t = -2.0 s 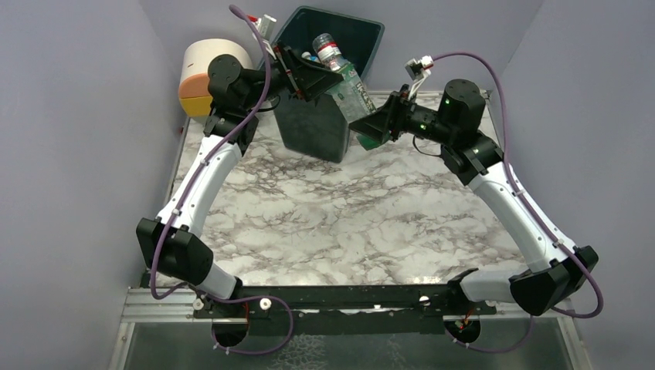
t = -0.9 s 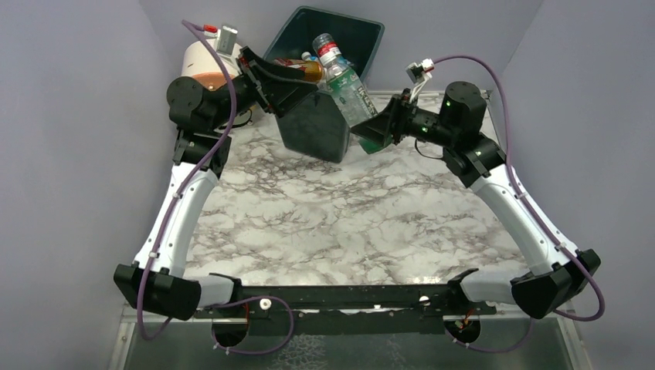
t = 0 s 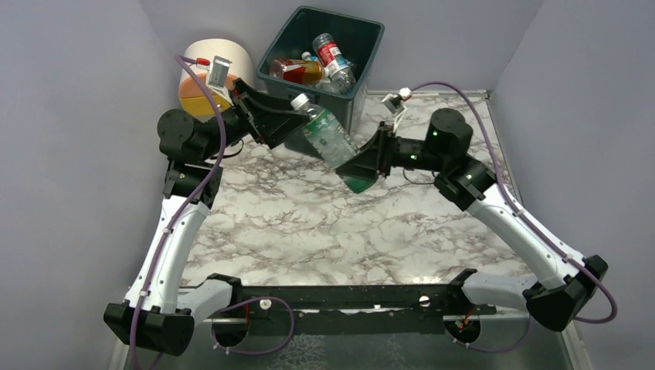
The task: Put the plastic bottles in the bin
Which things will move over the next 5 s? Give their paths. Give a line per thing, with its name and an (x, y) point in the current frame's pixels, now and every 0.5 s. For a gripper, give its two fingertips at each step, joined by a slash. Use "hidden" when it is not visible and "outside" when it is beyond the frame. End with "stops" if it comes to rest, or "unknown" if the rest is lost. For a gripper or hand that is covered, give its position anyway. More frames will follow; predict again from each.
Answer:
clear bottle with green label: (334, 145) (316, 137) (300, 135) (299, 134) (301, 131) (306, 96) (316, 45) (318, 33) (318, 43) (311, 72) (305, 80)
left gripper: (295, 104)/(310, 118) (290, 108)/(308, 121) (292, 113)/(310, 126) (292, 112)/(308, 123) (297, 111)/(311, 120) (301, 75)/(315, 83) (310, 28)/(323, 31) (311, 18)/(324, 20) (311, 22)/(325, 26) (312, 32)/(329, 38) (308, 46)/(324, 52)
right gripper: (335, 171)/(348, 159) (319, 165)/(333, 154) (303, 160)/(318, 150) (301, 160)/(316, 150) (315, 166)/(332, 151) (339, 187)/(357, 172) (347, 201)/(364, 187) (351, 206)/(368, 192) stops

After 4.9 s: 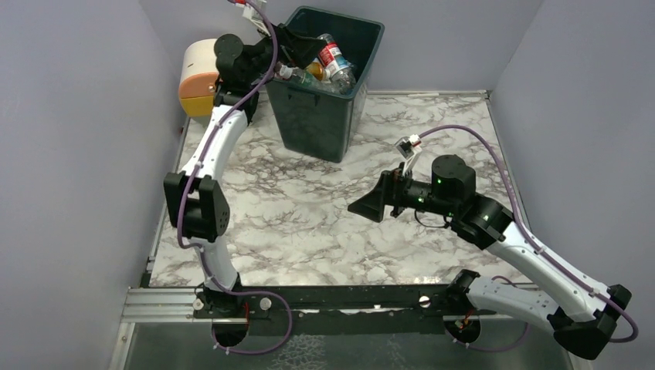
left gripper: (312, 38)/(327, 43) (291, 81)/(309, 91) (270, 125)/(290, 139) (237, 157)/(258, 158) (216, 165)/(243, 161) (213, 167)/(243, 163) (213, 172)/(254, 169) stops
right gripper: (348, 208)/(364, 196) (356, 196)/(372, 178) (363, 184)/(380, 159) (409, 191)/(422, 166) (412, 187)/(421, 162) (410, 195)/(416, 173) stops

